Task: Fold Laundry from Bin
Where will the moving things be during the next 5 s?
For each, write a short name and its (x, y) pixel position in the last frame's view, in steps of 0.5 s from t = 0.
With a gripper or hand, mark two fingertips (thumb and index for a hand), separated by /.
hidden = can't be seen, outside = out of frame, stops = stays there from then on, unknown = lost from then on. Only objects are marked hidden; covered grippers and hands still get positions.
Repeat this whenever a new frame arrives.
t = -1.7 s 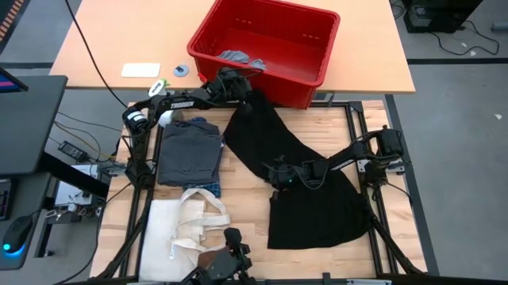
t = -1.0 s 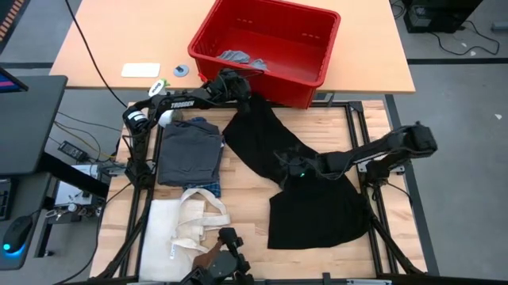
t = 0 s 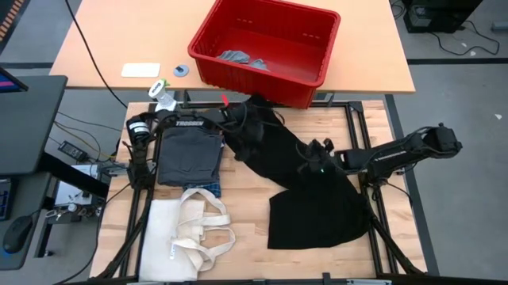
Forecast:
black trousers: (300, 183) (300, 183) (300, 183) (300, 183) (300, 183) (300, 182) (299, 181) (298, 179) (296, 180) (291, 177) (290, 174)
red plastic bin: (264, 49) (264, 49) (264, 49) (265, 49) (267, 48) (266, 46) (265, 43) (264, 40) stops
human hand: outside outside (244, 279)/(255, 269) (242, 259)/(252, 241) (244, 253)/(252, 234) (240, 249)/(245, 233) (238, 245)/(243, 229) (235, 239)/(240, 222) (234, 237)/(240, 220) (226, 239)/(231, 221) (222, 238)/(226, 218)
robot's left gripper: (264, 144)/(260, 154) (266, 117)/(264, 127) (276, 112)/(275, 120) (265, 99)/(263, 105) (265, 95)/(262, 101) (257, 95)/(256, 97) (261, 86)/(261, 86) (260, 76)/(260, 76) (257, 75)/(256, 75) (250, 76)/(249, 76) (243, 73)/(243, 74)
robot's right gripper: (298, 155)/(304, 149) (292, 164)/(297, 158) (291, 171)/(296, 165) (290, 168)/(294, 162) (289, 168)/(294, 162) (288, 168)/(292, 161) (292, 173)/(297, 167) (297, 189)/(299, 182) (294, 201)/(294, 194) (308, 174)/(313, 169) (320, 184)/(325, 179)

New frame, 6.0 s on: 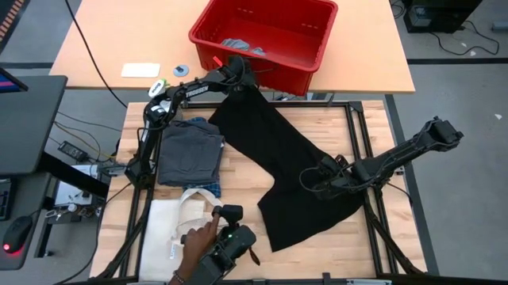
human hand: (214, 235)/(217, 213) (206, 247)/(210, 227) (196, 252)/(200, 237) outside outside outside outside outside outside outside outside
robot's left gripper: (239, 69)/(240, 80) (244, 95)/(245, 104) (232, 97)/(235, 104) (213, 103)/(217, 107) (218, 109)/(222, 114) (227, 117)/(227, 117) (229, 101)/(229, 101) (239, 109)/(239, 109) (258, 115)/(258, 116) (273, 137)/(273, 137) (275, 150)/(275, 150)
robot's right gripper: (313, 177)/(318, 171) (302, 178)/(306, 172) (295, 164)/(300, 158) (295, 167)/(300, 160) (293, 167)/(298, 160) (293, 167)/(297, 161) (293, 167)/(297, 161) (292, 176)/(296, 170) (284, 177)/(288, 172) (266, 159)/(270, 153) (270, 164)/(273, 157)

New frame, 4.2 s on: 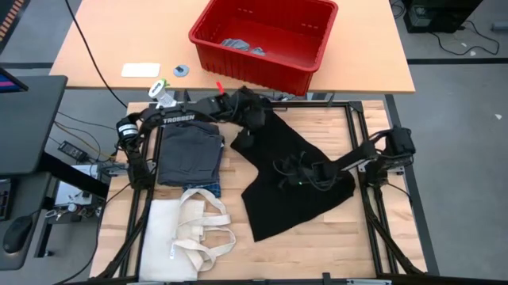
black trousers: (290, 169) (284, 171) (282, 173) (284, 179) (287, 184) (289, 188) (291, 190) stops
robot's left gripper: (263, 125)/(263, 125) (274, 142)/(274, 142) (275, 158)/(275, 158) (285, 174)/(285, 175) (286, 184)/(286, 184) (294, 196)/(293, 196) (295, 192)/(292, 198) (287, 174)/(279, 188) (272, 155)/(269, 167) (269, 156)/(267, 168) (266, 158)/(264, 170)
robot's right gripper: (278, 170)/(282, 165) (266, 159)/(270, 153) (270, 166)/(274, 159) (276, 171)/(280, 165) (279, 184)/(284, 177) (292, 194)/(296, 187) (300, 195)/(304, 190) (310, 194)/(315, 189) (298, 186)/(301, 179) (273, 180)/(276, 171) (266, 183)/(272, 169)

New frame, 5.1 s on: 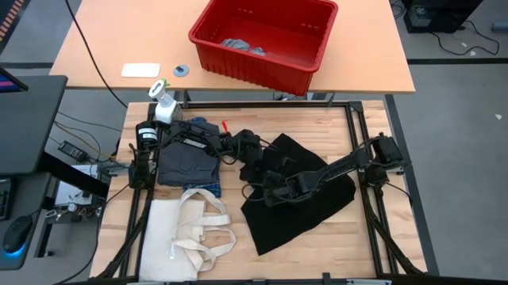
robot's right gripper: (267, 181)/(273, 167) (288, 174)/(289, 173) (322, 184)/(323, 182) (311, 190)/(317, 182) (285, 202)/(288, 193) (280, 224)/(280, 214) (283, 221)/(283, 219) (279, 234)/(279, 233) (282, 244)/(282, 239) (295, 204)/(299, 193) (286, 186)/(291, 170)

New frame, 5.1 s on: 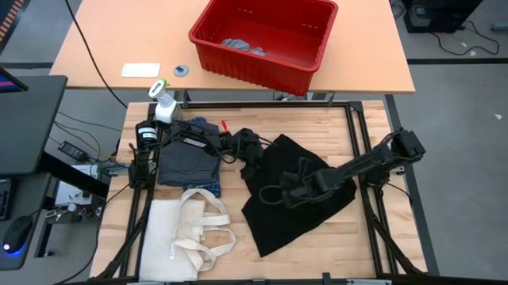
robot's left gripper: (265, 156)/(264, 168) (264, 153)/(264, 164) (264, 153)/(264, 165) (264, 154)/(263, 165) (263, 153)/(262, 165) (260, 153)/(259, 165) (274, 184)/(269, 196) (268, 182)/(264, 194) (256, 188)/(253, 200) (237, 205)/(233, 215) (230, 216)/(227, 226)
robot's right gripper: (286, 184)/(290, 169) (280, 216)/(281, 203) (283, 210)/(287, 199) (287, 227)/(289, 216) (300, 234)/(303, 224) (323, 207)/(329, 200) (335, 193)/(342, 187) (328, 196)/(334, 188) (264, 217)/(267, 207) (248, 240)/(249, 230) (260, 253)/(263, 243)

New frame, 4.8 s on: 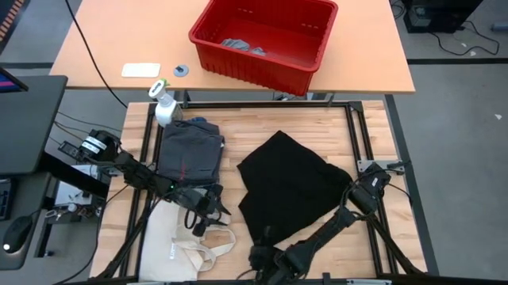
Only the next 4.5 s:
black trousers: (291, 188) (291, 188) (291, 188) (291, 185) (296, 180) (302, 182) (302, 182) (302, 182) (302, 183) (294, 191)
robot's left gripper: (231, 215)/(227, 225) (230, 217)/(226, 227) (231, 216)/(227, 226) (233, 215)/(229, 226) (233, 215)/(229, 226) (233, 215)/(229, 225) (241, 182)/(241, 192) (247, 175)/(245, 191) (251, 177)/(250, 183) (251, 196)/(251, 196)
robot's right gripper: (252, 253)/(254, 243) (261, 250)/(265, 240) (264, 245)/(265, 244) (270, 224)/(270, 224) (308, 210)/(308, 210) (318, 217)/(321, 215) (314, 221)/(323, 215) (301, 223)/(310, 216) (295, 225)/(304, 218) (301, 236)/(309, 229)

